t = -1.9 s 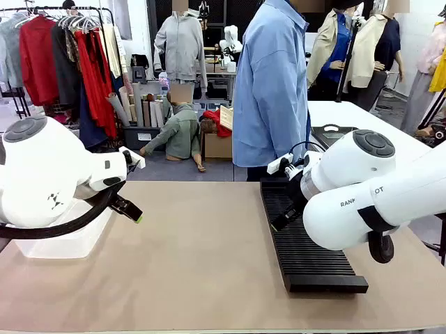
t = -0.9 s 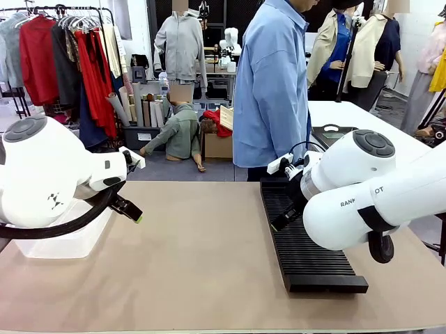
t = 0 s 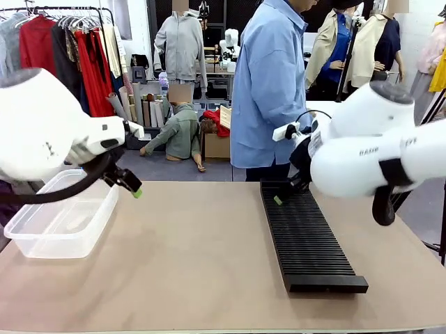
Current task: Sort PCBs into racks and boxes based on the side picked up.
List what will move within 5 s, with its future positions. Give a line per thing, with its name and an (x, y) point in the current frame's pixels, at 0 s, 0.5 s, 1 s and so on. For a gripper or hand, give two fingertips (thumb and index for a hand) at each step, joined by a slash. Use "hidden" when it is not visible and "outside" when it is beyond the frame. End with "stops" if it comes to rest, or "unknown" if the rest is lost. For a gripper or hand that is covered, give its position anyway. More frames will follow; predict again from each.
black tray: (346, 141) (346, 141) (335, 131) (292, 137) (253, 144) (224, 154) (205, 161) (209, 159) (208, 161) (206, 165) (205, 165)
green circuit board: hidden hidden hidden hidden (231, 144) (203, 154) (187, 157) (192, 152) (198, 145) (199, 154) (198, 158)
green circuit board: hidden hidden hidden hidden (273, 145) (247, 153) (230, 159) (235, 159) (234, 160) (231, 162) (230, 161)
hand on the left: outside (371, 154)/(365, 160) (336, 141)/(331, 148) (260, 137)/(257, 144) (208, 137)/(203, 143) (204, 148)/(181, 154) (199, 154)/(169, 156) (193, 146)/(179, 146) (198, 137)/(206, 135) (199, 145)/(206, 141) (198, 148)/(204, 144)
hand on the right: outside outside (331, 111)/(326, 115) (311, 127)/(313, 132) (288, 138)/(296, 146) (264, 145)/(270, 152) (248, 152)/(254, 159) (247, 152)/(259, 159) (246, 152)/(258, 159) (242, 153)/(254, 159) (240, 152)/(252, 159)
robot's left gripper: (138, 196)/(115, 185) (122, 162)/(102, 159) (97, 146)/(88, 157) (51, 130)/(51, 152) (43, 121)/(45, 144) stops
robot's right gripper: (301, 187)/(278, 200) (308, 165)/(287, 170) (329, 141)/(321, 125) (359, 148)/(368, 126) (368, 144)/(382, 120) (368, 145)/(381, 121) (368, 145)/(382, 121) (368, 145)/(382, 121) (368, 145)/(382, 121) (368, 145)/(382, 121) (355, 150)/(367, 126)

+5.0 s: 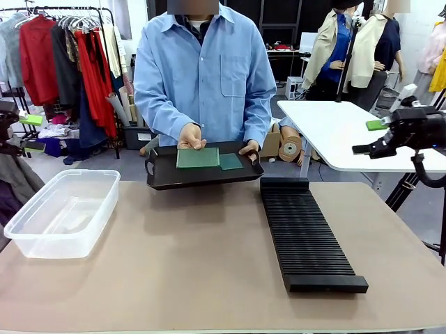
green circuit board: (198, 158) (200, 160) (206, 164) (210, 167) (213, 167) (219, 168) stops
green circuit board: (230, 161) (231, 164) (233, 165) (235, 166) (236, 166) (236, 167) (236, 169) (235, 170) (234, 169) stops
hand on the left: (198, 148)/(204, 144) (201, 150)/(206, 146) (206, 155)/(212, 150) (210, 157)/(216, 152) (213, 157)/(220, 152) (218, 158)/(224, 153) stops
hand on the right: (240, 152)/(252, 159) (241, 155)/(254, 161) (245, 156)/(257, 164) (247, 158)/(259, 166) (248, 158)/(260, 166) (249, 159)/(261, 167) (249, 160)/(261, 168) (247, 161)/(259, 168) stops
robot's right gripper: (355, 150)/(367, 126) (324, 152)/(331, 128) (300, 160)/(303, 138) (280, 165)/(281, 144) (262, 171)/(261, 150) (248, 175)/(247, 156) (244, 176)/(242, 158) (238, 176)/(236, 158) (234, 175)/(234, 158) (230, 171)/(229, 161) (227, 167)/(226, 166)

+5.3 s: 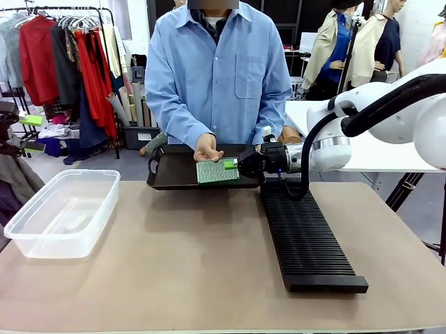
black tray: (206, 166) (206, 167) (206, 167) (203, 167) (199, 166) (197, 169) (196, 169) (198, 167) (200, 165) (198, 167) (192, 168)
green circuit board: (217, 170) (218, 170) (218, 170) (218, 170) (218, 170) (218, 170) (223, 169) (247, 164) (280, 161) (297, 169) (297, 171)
hand on the left: (216, 159)/(222, 154) (215, 158)/(221, 153) (214, 157)/(220, 152) (176, 152)/(177, 157) (151, 162)/(144, 165) (150, 164)/(143, 166) (149, 163)/(143, 166) (152, 161)/(145, 164) (155, 159)/(148, 162) (152, 160)/(145, 163) (145, 162)/(139, 164)
hand on the right: (245, 158)/(256, 166) (245, 158)/(256, 166) (245, 158)/(256, 166) (243, 158)/(254, 166) (239, 158)/(250, 166) (237, 160)/(249, 168) (236, 160)/(247, 168) (239, 159)/(250, 167) (242, 158)/(253, 167) (240, 160)/(251, 168) (234, 160)/(245, 169)
robot's right gripper: (226, 167)/(226, 166) (226, 166)/(226, 166) (226, 167)/(226, 166) (226, 167)/(226, 166) (226, 167)/(226, 166) (226, 167)/(226, 166) (228, 166)/(228, 166) (255, 157)/(255, 156) (288, 156)/(288, 156) (307, 166)/(307, 166) (306, 167)/(306, 167)

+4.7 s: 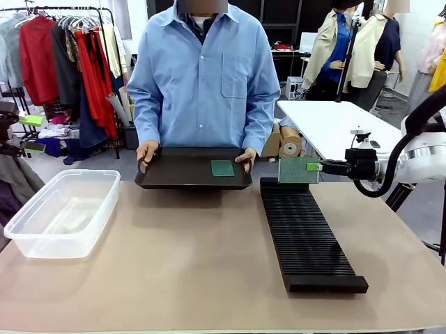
green circuit board: (298, 170) (296, 173) (294, 184) (295, 188) (295, 192) stops
robot's right gripper: (308, 167)/(308, 167) (305, 170)/(305, 170) (303, 180)/(303, 180) (303, 187)/(304, 187) stops

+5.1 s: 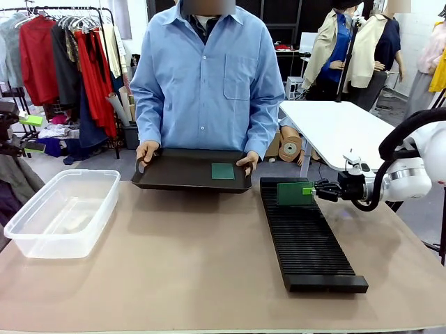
black tray: (192, 170) (192, 169) (193, 168) (195, 168) (194, 168) (193, 168) (194, 168) (194, 168) (196, 168) (198, 168) (201, 168)
green circuit board: (222, 171) (222, 170) (223, 169) (224, 169) (223, 169) (223, 169) (224, 168) (226, 166) (222, 166) (220, 165) (220, 160)
hand on the left: (147, 160)/(140, 163) (147, 160)/(140, 163) (148, 160)/(141, 162) (148, 159)/(141, 162) (149, 160)/(142, 162) (150, 160)/(142, 162) (150, 160)/(142, 162) (151, 160)/(143, 162) (152, 161)/(144, 163) (154, 161)/(146, 163) (157, 162)/(151, 166)
hand on the right: (237, 164)/(248, 172) (237, 162)/(248, 171) (237, 162)/(249, 170) (238, 161)/(249, 170) (229, 161)/(246, 169) (217, 160)/(241, 169) (216, 160)/(239, 167) (223, 161)/(238, 164) (220, 157)/(220, 155) (221, 155)/(218, 151) (219, 151)/(217, 146)
robot's right gripper: (304, 191)/(304, 191) (301, 193)/(301, 193) (302, 193)/(303, 193) (306, 192)/(308, 195) (305, 188)/(311, 196) (306, 187)/(314, 198) (306, 187)/(314, 198) (306, 187)/(314, 198) (307, 184)/(314, 195) (313, 167)/(322, 176) (317, 163)/(331, 165)

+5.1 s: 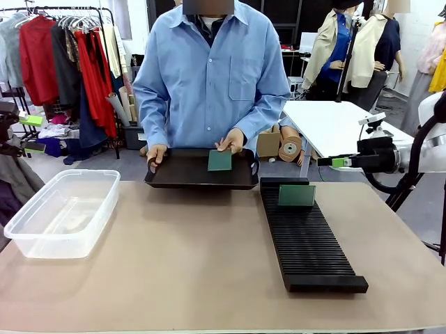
green circuit board: (220, 159) (220, 150) (205, 145) (193, 150) (192, 154) (195, 155) (200, 150) (198, 152) (199, 158) stops
hand on the right: (219, 150)/(216, 145) (219, 140)/(216, 135) (206, 134)/(204, 129) (192, 137)/(190, 131) (190, 140)/(187, 134) (193, 141)/(190, 135) (197, 136)/(194, 131) (197, 138)/(194, 131) (200, 143)/(197, 136) stops
robot's left gripper: (41, 123)/(44, 146) (41, 123)/(44, 146) (41, 123)/(44, 146) (41, 123)/(44, 146) (41, 123)/(44, 146) (44, 124)/(46, 147) (80, 123)/(82, 145) (114, 127)/(116, 148) (143, 135)/(143, 154) (166, 142)/(165, 160) (183, 141)/(184, 160)
robot's right gripper: (318, 163)/(332, 163) (322, 163)/(336, 149) (326, 160)/(336, 135) (327, 166)/(335, 139) stops

